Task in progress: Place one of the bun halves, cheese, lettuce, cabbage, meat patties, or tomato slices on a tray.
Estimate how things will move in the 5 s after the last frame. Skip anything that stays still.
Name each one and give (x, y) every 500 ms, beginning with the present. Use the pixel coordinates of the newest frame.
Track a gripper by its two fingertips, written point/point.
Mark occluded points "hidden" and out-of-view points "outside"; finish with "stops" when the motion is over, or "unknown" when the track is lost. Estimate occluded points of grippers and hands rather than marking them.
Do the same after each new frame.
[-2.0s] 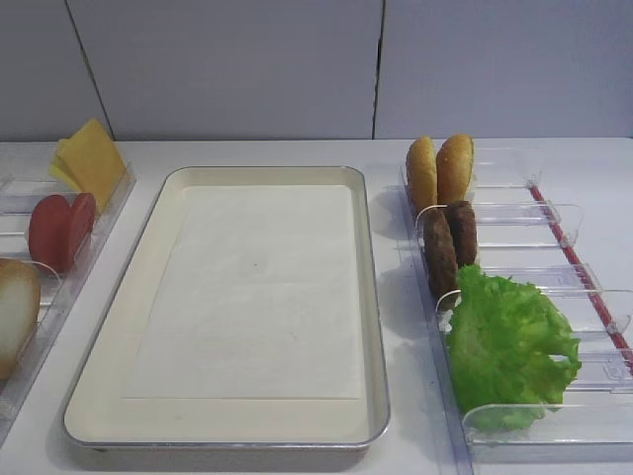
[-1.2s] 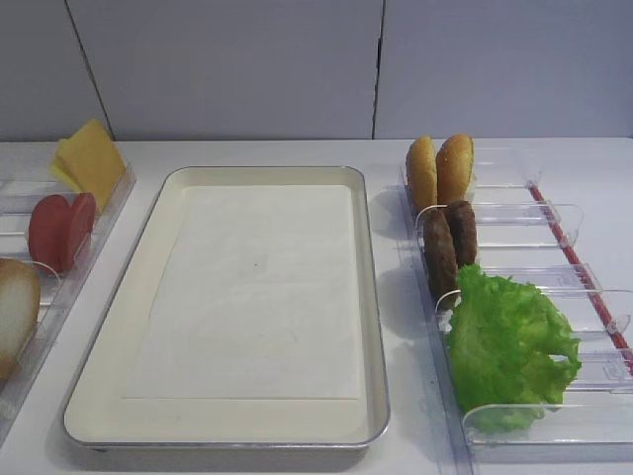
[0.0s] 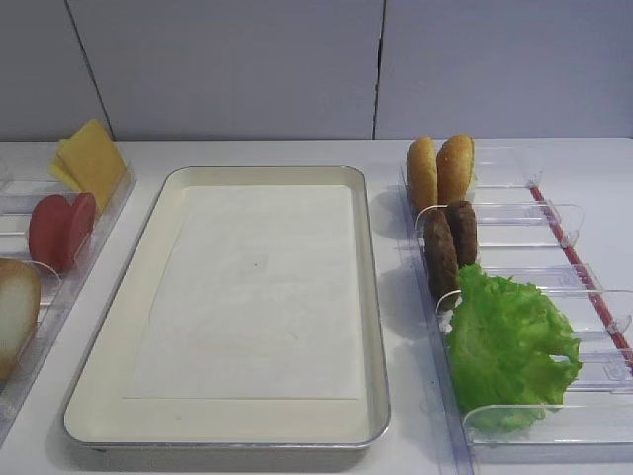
bun half with pale cut face: (7, 319) (7, 319) (7, 319) (7, 319) (7, 319) (8, 319) (10, 320) (12, 302) (49, 249) (153, 242) (194, 270)
robot's left gripper: outside outside outside/(2, 247) outside/(20, 261) outside/(29, 274) outside/(31, 283) outside/(17, 283) outside/(6, 265) (13, 205)/(32, 202) (161, 228)/(178, 226) (249, 271)/(265, 267)

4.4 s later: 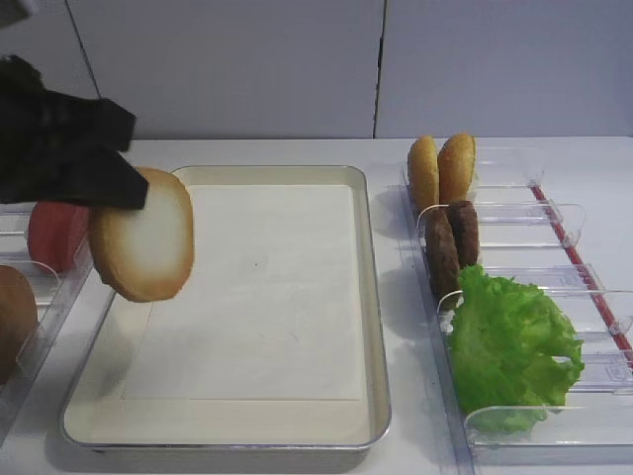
bun half with pale cut face: (141, 235) (182, 262) (223, 290) (252, 315) (239, 331) (235, 337) stops
robot's left gripper: (120, 194)/(138, 191) (227, 270)/(243, 266) (256, 279)/(271, 275) (229, 293)/(244, 292) (214, 300)/(231, 300) (190, 306)/(240, 310) (135, 248)/(184, 268) (83, 173)/(134, 200) outside/(37, 83) outside outside

